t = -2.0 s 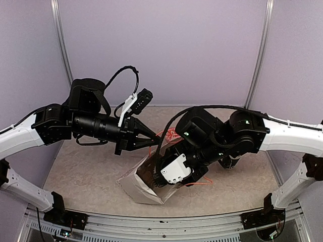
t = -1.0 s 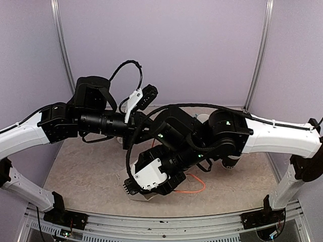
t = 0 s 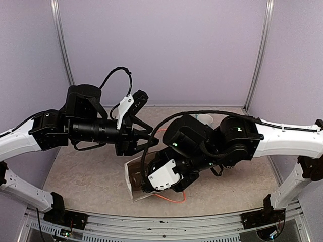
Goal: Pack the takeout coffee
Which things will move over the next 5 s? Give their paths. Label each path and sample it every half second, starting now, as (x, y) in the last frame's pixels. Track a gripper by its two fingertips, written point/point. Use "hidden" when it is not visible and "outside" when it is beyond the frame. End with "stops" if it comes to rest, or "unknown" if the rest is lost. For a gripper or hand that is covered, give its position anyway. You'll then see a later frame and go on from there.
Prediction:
white paper bag with orange handles: (161, 172) (163, 176) (164, 178) (164, 177) (164, 176) (164, 176) (163, 175) (163, 173) (163, 167) (164, 166) (165, 175)
black-lidded coffee cup: (159, 169) (168, 169) (170, 165) (170, 163) (169, 163) (168, 163) (167, 162) (167, 161) (167, 161) (168, 163) hidden
brown cardboard cup carrier: (154, 172) (158, 174) (159, 173) (159, 172) (160, 171) (161, 170) (160, 169) (159, 169) (159, 170) (160, 170) (161, 182)
robot's left gripper: (152, 130)/(158, 142) (139, 114)/(150, 124) (142, 136)/(154, 142) (147, 143)/(157, 149) (148, 149)/(157, 154) (149, 149)/(158, 154) (150, 152)/(159, 157) (151, 152)/(159, 157) (141, 150)/(150, 154) (146, 152)/(154, 156) (156, 163)/(162, 168)
robot's right gripper: (166, 182)/(156, 162) (178, 182)/(167, 163) (179, 177)/(170, 159) (176, 174)/(169, 156) (175, 176)/(167, 159) (174, 174)/(166, 157) (172, 175)/(165, 158) (172, 174)/(164, 158) (172, 173)/(165, 157) (173, 174)/(165, 157) (175, 182)/(166, 165)

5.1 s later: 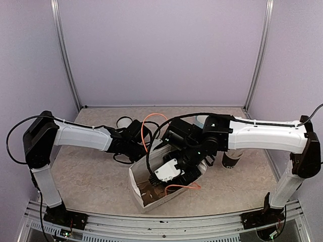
white paper bag with orange handles: (166, 177) (166, 178) (165, 178) (163, 177) (163, 176) (164, 175) (163, 170) (162, 169) (165, 190) (167, 198) (156, 168)
black-lidded coffee cup: hidden hidden hidden hidden hidden hidden (174, 174) (173, 173) (173, 186) (174, 191) (167, 174)
brown cardboard cup carrier: (161, 186) (163, 186) hidden hidden hidden hidden hidden hidden (156, 190) (156, 195) (153, 184)
robot's left gripper: (158, 167)/(164, 172) (150, 154)/(157, 159) (140, 136)/(148, 139) (134, 127)/(142, 130) (134, 117)/(140, 123) (152, 124)/(153, 124) (153, 116)/(153, 116) (154, 114)/(154, 115) (170, 150)/(170, 151) (174, 171)/(174, 172) (161, 120)/(162, 121)
robot's right gripper: (177, 185)/(167, 169) (179, 187)/(169, 171) (178, 187)/(169, 172) (177, 187)/(168, 172) (177, 187)/(168, 171) (179, 185)/(169, 168) (176, 173)/(164, 151) (187, 146)/(177, 118) (202, 119)/(200, 93) (200, 125)/(198, 99) (200, 125)/(198, 100)

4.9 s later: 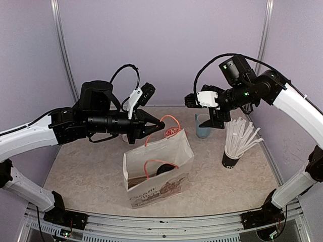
white paper bag with orange handles: (157, 169) (154, 163) (154, 161) (155, 160) (159, 157) (165, 153) stops
white lettered coffee cup with black lid: (126, 129) (126, 129) (126, 129) (126, 129) (126, 129) (126, 129) (126, 129) (126, 129) (126, 129) (117, 115) (116, 89)
robot's left gripper: (163, 126)/(164, 126) (165, 118)/(165, 118) (166, 110)/(166, 111) (164, 109)/(164, 109) (166, 104)/(166, 105) (161, 97)/(170, 98) (107, 106)/(121, 98) (117, 133)/(132, 125) (121, 136)/(133, 129) (114, 131)/(125, 125) (114, 84)/(124, 85)
robot's right gripper: (200, 126)/(198, 101) (202, 120)/(199, 97) (192, 150)/(182, 129) (178, 159)/(176, 155) (189, 150)/(189, 150) (197, 154)/(190, 141) (203, 136)/(195, 113) (202, 123)/(196, 101) (202, 125)/(196, 103) (197, 114)/(193, 92) (168, 88)/(169, 66)

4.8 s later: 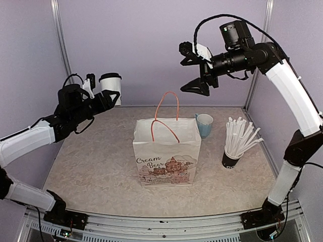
white lettered coffee cup with black lid: (111, 89) (121, 89) (131, 89) (141, 88) (142, 91) (142, 95) (142, 99) (140, 104) (138, 107) stops
robot's left gripper: (108, 99)/(119, 94) (125, 86)/(133, 92) (137, 90)/(144, 99) (142, 91)/(148, 101) (141, 92)/(153, 101) (109, 83)/(124, 89) (113, 84)/(133, 85) (114, 98)/(134, 98) (113, 101)/(132, 100) (118, 101)/(135, 101) (119, 102)/(136, 102)
robot's right gripper: (182, 89)/(182, 65) (158, 89)/(154, 73) (148, 93)/(141, 80) (144, 96)/(137, 86) (143, 97)/(138, 89) (144, 104)/(142, 93) (137, 114)/(137, 97) (137, 118)/(137, 100) (139, 122)/(137, 103) stops

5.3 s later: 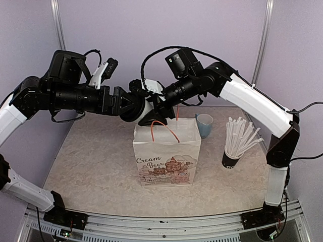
white paper bag with orange handles: (167, 152) (167, 152) (167, 152) (167, 152) (167, 152) (166, 152) (167, 149) (168, 146) (168, 150) (169, 155) (169, 159)
black-lidded coffee cup: hidden hidden hidden hidden hidden hidden hidden (178, 152) (179, 155) (179, 159) (180, 164)
white lettered coffee cup with black lid: (140, 109) (140, 109) (142, 111) (141, 110) (136, 97) (143, 97) (151, 120) (156, 132) (159, 142) (162, 153) (157, 161)
robot's left gripper: (120, 104)/(137, 104) (122, 105)/(139, 106) (124, 107)/(141, 108) (122, 107)/(136, 107) (113, 91)/(126, 89) (126, 97)/(140, 99) (136, 112)/(150, 118) (144, 121)/(160, 131) (144, 128)/(160, 141) (152, 142)/(166, 160) (148, 150)/(160, 170)
robot's right gripper: (139, 124)/(137, 105) (140, 125)/(138, 105) (142, 126)/(140, 106) (144, 126)/(141, 100) (164, 100)/(164, 75) (174, 104)/(176, 91) (171, 104)/(171, 104) (169, 109)/(169, 109) (171, 110)/(171, 110) (170, 116)/(170, 116) (171, 121)/(171, 121)

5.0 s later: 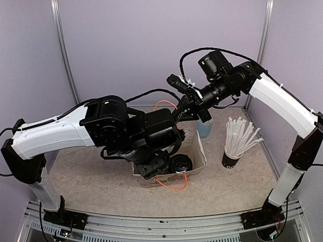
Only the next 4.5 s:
white paper bag with orange handles: (169, 159) (169, 161) (170, 168) (173, 181) (174, 184) (175, 183) (175, 181) (176, 179) (176, 181) (173, 182)
black-lidded coffee cup: (180, 164) (180, 166) (181, 171) (183, 176) (182, 177) (182, 177) (183, 175) stops
brown cardboard cup carrier: (166, 166) (166, 168) hidden hidden hidden hidden hidden hidden hidden (168, 175)
robot's left gripper: (149, 150)/(160, 169) (145, 153)/(156, 172) (147, 160)/(158, 181) (156, 178)/(164, 200) (160, 180)/(166, 203) (158, 176)/(165, 199) (159, 171)/(166, 194) (157, 169)/(164, 191) (155, 171)/(159, 192) (155, 173)/(158, 193)
robot's right gripper: (171, 120)/(171, 120) (172, 124)/(171, 122) (186, 100)/(180, 90) (169, 113)/(168, 108) (160, 128)/(159, 124) (157, 140)/(157, 135) (158, 144)/(158, 139) (158, 145)/(158, 140) (161, 151)/(160, 146) (162, 155)/(162, 150)

